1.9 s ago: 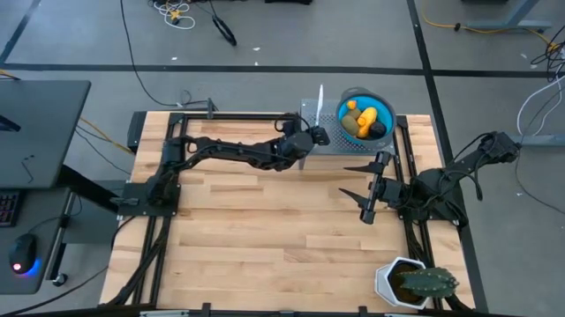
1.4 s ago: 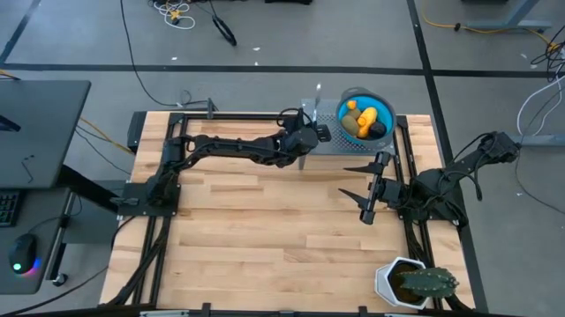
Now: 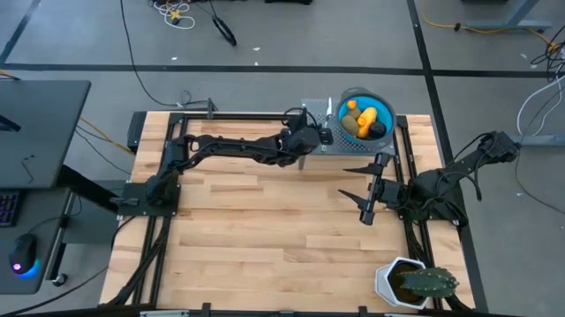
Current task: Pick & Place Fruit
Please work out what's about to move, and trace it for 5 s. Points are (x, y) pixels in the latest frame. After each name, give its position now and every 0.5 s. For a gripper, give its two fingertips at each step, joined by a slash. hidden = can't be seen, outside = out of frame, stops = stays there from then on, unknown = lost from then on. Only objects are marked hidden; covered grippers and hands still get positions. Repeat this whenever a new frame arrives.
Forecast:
robot's left gripper: (312, 124)/(319, 124) (291, 120)/(298, 123) (279, 157)/(282, 161) (261, 185)/(261, 186) (261, 185)/(261, 186) (264, 179)/(264, 180) (262, 172)/(262, 173) (262, 179)/(262, 179) stops
robot's right gripper: (339, 190)/(344, 170) (342, 165)/(352, 149) (323, 155)/(335, 141) (305, 156)/(319, 146) (304, 153)/(317, 145) (303, 146)/(316, 139) (295, 145)/(310, 139) (313, 147)/(328, 144) (316, 145)/(331, 143) stops

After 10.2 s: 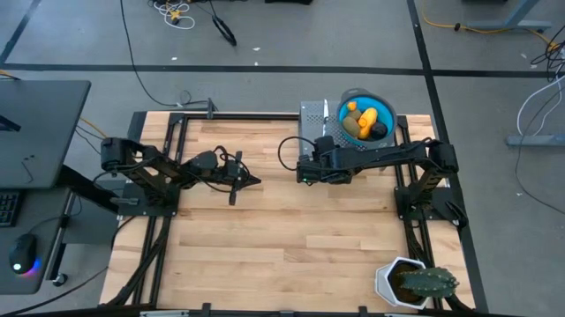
robot's right gripper: (321, 148)/(328, 147) (320, 148)/(327, 147) (317, 149)/(327, 146) (296, 161)/(306, 156) (301, 160)/(311, 157) (303, 158)/(313, 155) (304, 156)/(313, 153) (301, 154)/(310, 150) (291, 159)/(299, 153) (296, 162)/(302, 154) (306, 168)/(310, 158)

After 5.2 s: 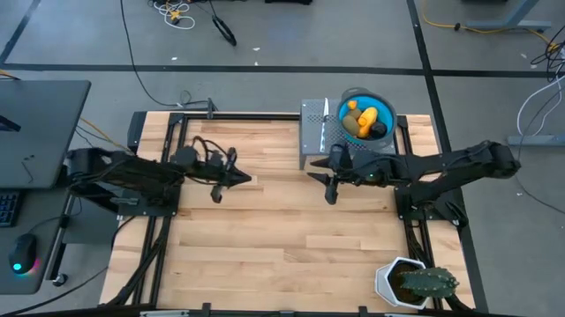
robot's left gripper: (253, 179)/(253, 179) (236, 172)/(236, 172) (236, 172)/(236, 173) (235, 174)/(235, 175) (231, 180)/(231, 180) (221, 178)/(221, 178) stops
robot's right gripper: (307, 173)/(310, 163) (323, 183)/(323, 178) (335, 185)/(335, 182) (339, 183)/(340, 180) (341, 181)/(341, 180) (345, 182)/(345, 182) stops

